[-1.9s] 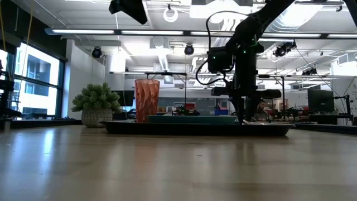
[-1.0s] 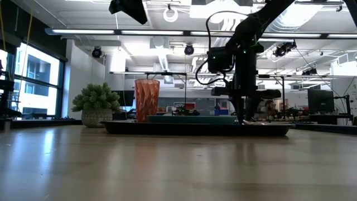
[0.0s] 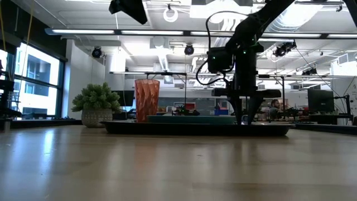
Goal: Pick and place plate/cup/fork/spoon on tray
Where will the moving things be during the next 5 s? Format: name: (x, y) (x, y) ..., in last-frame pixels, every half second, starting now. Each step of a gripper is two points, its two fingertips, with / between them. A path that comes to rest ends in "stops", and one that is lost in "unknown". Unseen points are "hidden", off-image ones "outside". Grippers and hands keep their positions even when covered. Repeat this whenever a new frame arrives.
robot's left gripper: (145, 24)/(146, 23) (145, 24)/(146, 23) (145, 24)/(146, 23) (145, 24)/(146, 23) (145, 24)/(146, 23) (145, 24)/(146, 23) (145, 24)/(146, 23) (145, 24)/(146, 23) (143, 15)/(144, 14) (135, 8)/(136, 6) (115, 16)/(115, 14)
robot's right gripper: (241, 124)/(248, 124) (243, 129)/(251, 129) (243, 128)/(250, 128) (245, 128)/(247, 128) (245, 128)/(247, 128) (242, 128)/(248, 128) (238, 126)/(247, 126) (245, 122)/(255, 122) (233, 92)/(242, 94) (193, 20)/(196, 28) outside

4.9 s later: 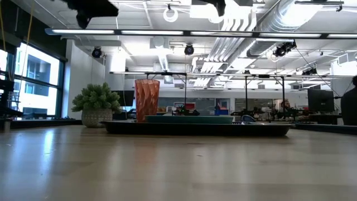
robot's left gripper: (120, 13)/(120, 11) (99, 28)/(99, 26) (95, 38)/(94, 36) (95, 57)/(95, 55) stops
robot's right gripper: outside outside/(188, 0) outside outside outside (260, 12)/(259, 22) (270, 42)/(268, 50) (273, 59)/(272, 67) (274, 69)/(274, 75) stops

